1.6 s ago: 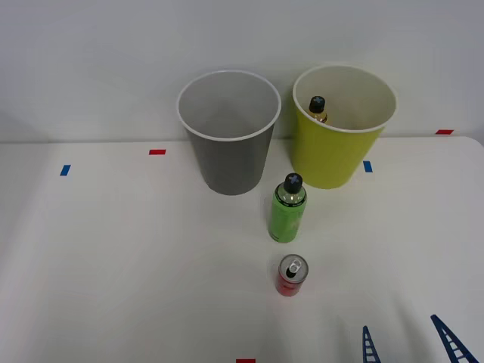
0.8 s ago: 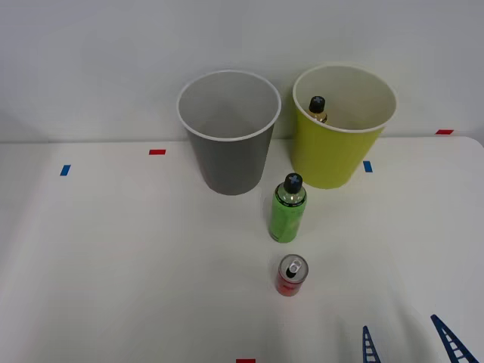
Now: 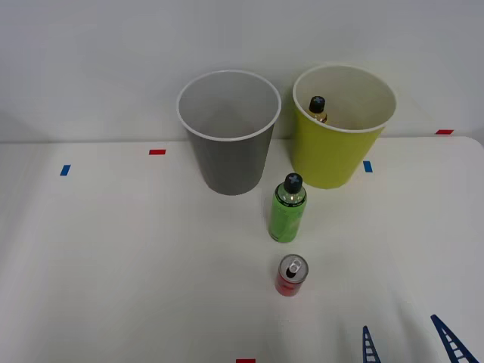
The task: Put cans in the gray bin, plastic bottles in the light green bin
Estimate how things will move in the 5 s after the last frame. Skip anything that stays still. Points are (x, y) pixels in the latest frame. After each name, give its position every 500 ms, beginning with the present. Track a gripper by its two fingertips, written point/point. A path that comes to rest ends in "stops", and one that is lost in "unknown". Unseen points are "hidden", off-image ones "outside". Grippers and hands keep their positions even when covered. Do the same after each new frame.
robot's right gripper: (368, 330)/(432, 320) (368, 330)/(432, 320) (368, 330)/(432, 320) (370, 330)/(432, 322) (353, 329)/(407, 305) (333, 337)/(381, 301) (319, 320)/(364, 287) (302, 309)/(343, 275) (281, 304)/(321, 269) (266, 286)/(304, 253) (261, 277)/(299, 245)

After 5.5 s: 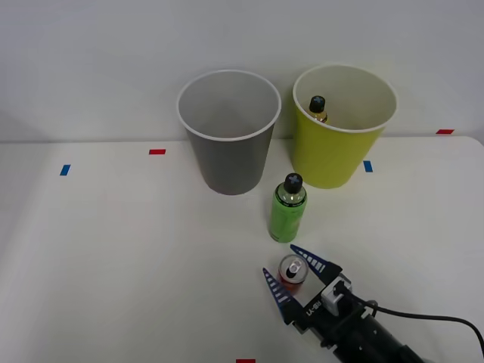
red soda can: (292, 275) (299, 277) (306, 279) (317, 280) (335, 270) (319, 209) (276, 134) (241, 75) (211, 59) (205, 55) (210, 62)
robot's right gripper: (266, 271)/(291, 249) (279, 260)/(281, 258) (281, 260)/(283, 258) (307, 268)/(310, 266) (327, 258)/(330, 256) (311, 192)/(314, 190) (265, 113)/(269, 112) (230, 52)/(233, 52) (197, 35)/(200, 35) (194, 39)/(197, 39) (198, 44)/(201, 43)

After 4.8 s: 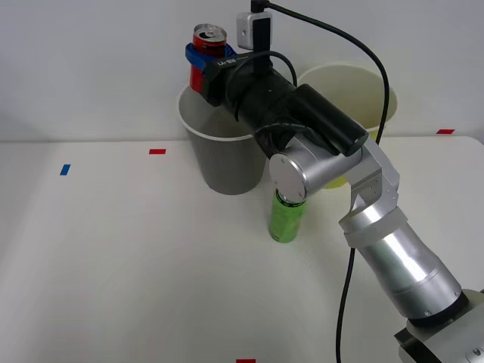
red soda can: (208, 60) (212, 65) (219, 103) hidden hidden hidden hidden hidden hidden hidden hidden
robot's right gripper: (197, 43)/(200, 42) (202, 48)/(205, 48) (200, 52)/(217, 48) (191, 49)/(228, 43) (198, 45)/(238, 40) (253, 61)/(293, 55) (337, 115)/(376, 112) (369, 155)/(411, 152) (379, 178)/(424, 175) (384, 224)/(434, 218) (387, 250)/(432, 245)

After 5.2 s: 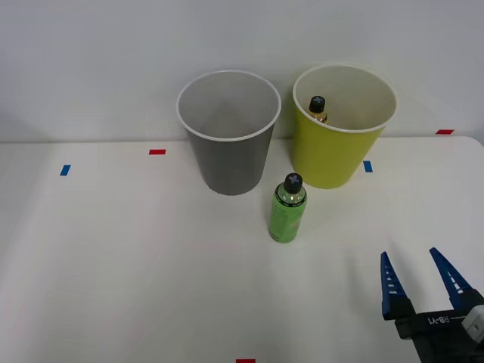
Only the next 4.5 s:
robot's right gripper: (387, 257)/(431, 253) (386, 281)/(424, 282) (343, 294)/(380, 284) (340, 308)/(379, 297) (336, 310)/(377, 301) (339, 309)/(380, 298) stops

